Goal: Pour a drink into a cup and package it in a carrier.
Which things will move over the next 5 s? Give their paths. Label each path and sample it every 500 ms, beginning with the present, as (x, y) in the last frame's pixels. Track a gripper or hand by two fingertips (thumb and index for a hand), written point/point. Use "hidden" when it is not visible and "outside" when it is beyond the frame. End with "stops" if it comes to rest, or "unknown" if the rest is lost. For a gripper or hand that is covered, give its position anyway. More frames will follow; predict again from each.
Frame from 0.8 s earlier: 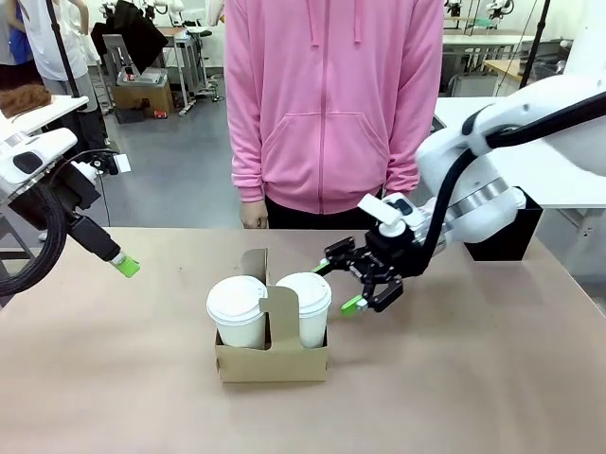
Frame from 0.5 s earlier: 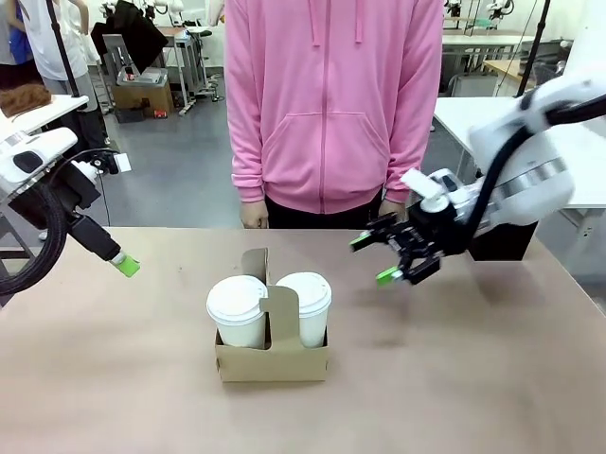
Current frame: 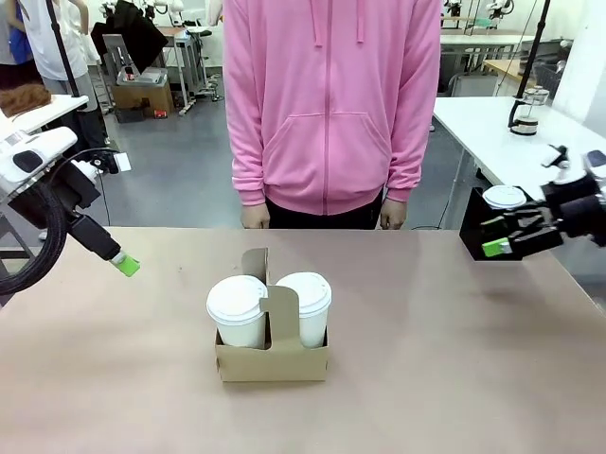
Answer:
brown cardboard cup carrier: (272, 331) (272, 331) (272, 331) (272, 331) (272, 331) (301, 288) (389, 219) (476, 149) (540, 124) (555, 127) (555, 127)
white lidded paper cup: (240, 319) (240, 319) (240, 319) (240, 319) (240, 319) (278, 272) (369, 205) (460, 138) (525, 115) (546, 119) (546, 119)
white lidded paper cup: (303, 315) (303, 315) (303, 315) (303, 315) (303, 315) (330, 267) (414, 202) (499, 137) (554, 113) hidden hidden
hand on the left: (266, 230)/(259, 237) (268, 230)/(261, 237) (266, 229)/(259, 236) (285, 191)/(280, 199) (275, 277)/(261, 289) (319, 218)/(306, 233) (406, 158)/(400, 171) (492, 99)/(494, 110) (560, 78)/(567, 85) (571, 91)/(579, 98) (511, 132)/(514, 142)
hand on the right: (384, 227)/(391, 230) (384, 227)/(391, 230) (382, 228)/(388, 231) (381, 227)/(386, 232) (386, 217)/(383, 224) (365, 180)/(363, 186) outside outside outside outside outside
robot's right gripper: (486, 235)/(486, 252) (500, 248)/(497, 261) stops

